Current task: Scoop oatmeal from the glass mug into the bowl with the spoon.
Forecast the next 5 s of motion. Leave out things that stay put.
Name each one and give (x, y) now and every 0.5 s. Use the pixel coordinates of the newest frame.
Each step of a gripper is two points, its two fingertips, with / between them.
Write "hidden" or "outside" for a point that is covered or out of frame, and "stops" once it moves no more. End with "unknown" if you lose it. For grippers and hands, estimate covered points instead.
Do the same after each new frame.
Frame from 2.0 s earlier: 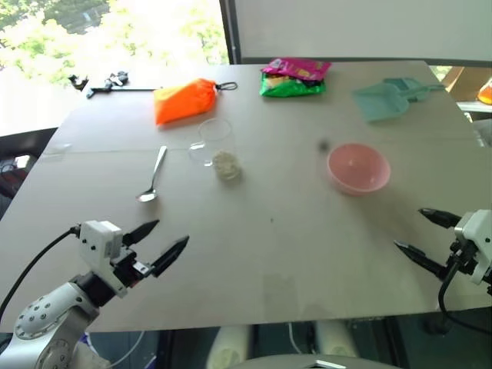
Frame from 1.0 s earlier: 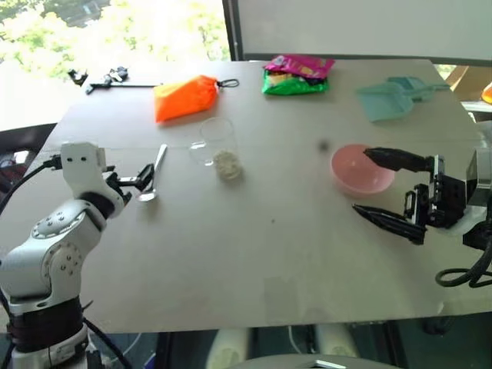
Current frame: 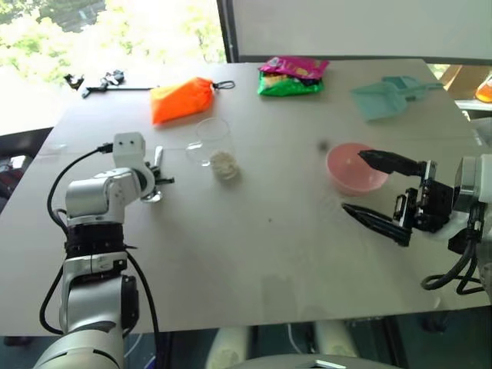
metal spoon: (155, 177) (92, 75) (159, 75) (225, 74) (278, 73) (314, 77) (344, 81) (346, 81) (349, 81) (351, 81) (321, 58)
glass mug with oatmeal: (215, 149) (218, 147) (214, 147) (211, 148) (208, 148) (210, 148) (211, 147) (210, 149) (210, 152) (209, 154) (231, 117)
left gripper: (154, 167)/(160, 167) (88, 68)/(95, 68) (156, 67)/(163, 69) (225, 65)/(231, 70) (279, 65)/(284, 72) (208, 106)/(225, 112) (145, 148)/(171, 152) (157, 148)/(177, 151) (169, 147)/(182, 149) (179, 147)/(187, 148) (202, 105)/(208, 107)
right gripper: (358, 153)/(341, 204) (349, 112)/(321, 145) (330, 86)/(311, 110) (310, 61)/(300, 74) (294, 40)/(291, 45) (335, 47)/(332, 53) (370, 54)/(367, 59) (373, 55)/(370, 60) (376, 56)/(373, 61) (379, 56)/(376, 62) (347, 25)/(344, 31)

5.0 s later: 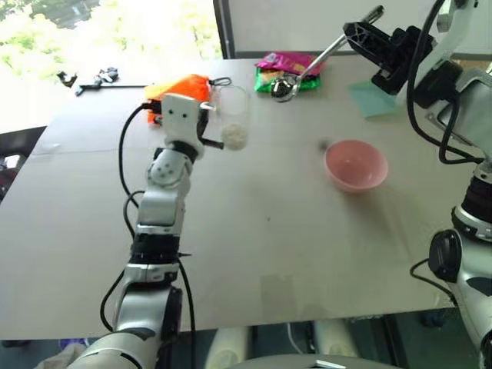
metal spoon: (321, 58) (292, 81) (295, 101) (293, 101) (296, 96) (297, 94) (294, 94) (296, 94) (298, 92) (299, 90) (309, 91)
glass mug with oatmeal: (231, 117) (272, 111) (281, 112) (282, 115) (282, 118) (283, 118) (283, 118) (282, 118) (280, 118) (279, 120) (280, 122)
left gripper: (202, 105)/(208, 107) (244, 90)/(250, 93) (255, 95)/(261, 98) (256, 95)/(262, 98) (256, 96)/(261, 99) (256, 96)/(261, 99) (256, 96)/(261, 99) (255, 96)/(261, 99) (254, 96)/(260, 99) (253, 98)/(258, 101) (254, 100)/(260, 103)
right gripper: (347, 25)/(344, 31) (310, 51)/(306, 55) (300, 76)/(295, 81) (300, 79)/(295, 83) (307, 71)/(303, 76) (307, 67)/(304, 72) (304, 67)/(300, 72) (307, 66)/(303, 71) (313, 65)/(309, 69) (315, 62)/(311, 66) (331, 63)/(328, 68)

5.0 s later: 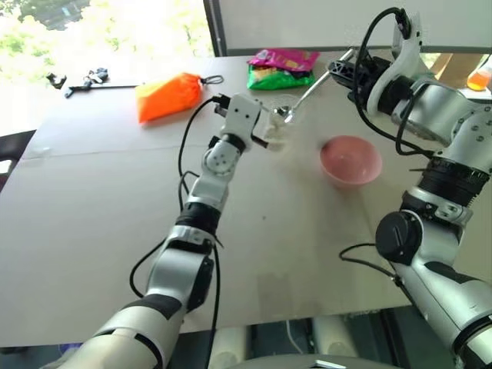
metal spoon: (309, 91) (329, 91) (351, 90) (371, 96) (389, 108) (379, 131) (372, 123) (359, 69) (301, 107) (261, 127) (228, 145)
glass mug with oatmeal: (280, 122) (288, 131) (303, 126) (314, 126) (312, 126) (304, 123) (296, 120) (295, 121) (287, 120) (252, 134) (221, 148)
left gripper: (254, 100)/(260, 103) (263, 109)/(268, 112) (281, 102)/(286, 105) (291, 101)/(296, 105) (290, 98)/(295, 102) (282, 96)/(287, 100) (273, 95)/(278, 99) (270, 99)/(276, 102) (262, 102)/(267, 105) (225, 121)/(232, 124) (194, 138)/(201, 141)
right gripper: (331, 63)/(328, 68) (354, 65)/(351, 70) (381, 65)/(378, 70) (404, 74)/(401, 79) (420, 88)/(417, 94) (401, 108)/(398, 112) (384, 98)/(380, 103) (383, 40)/(380, 46) (330, 85)/(325, 93) (355, 127)/(341, 149) (376, 168)/(355, 203)

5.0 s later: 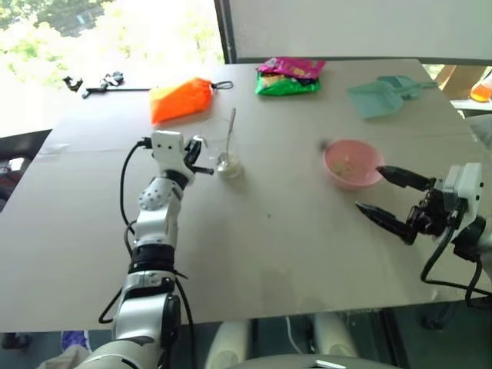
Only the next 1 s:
left gripper: (194, 138)/(201, 141) (182, 143)/(192, 143) (155, 158)/(181, 161)
right gripper: (376, 168)/(355, 203) (374, 177)/(357, 218) (394, 188)/(373, 223)

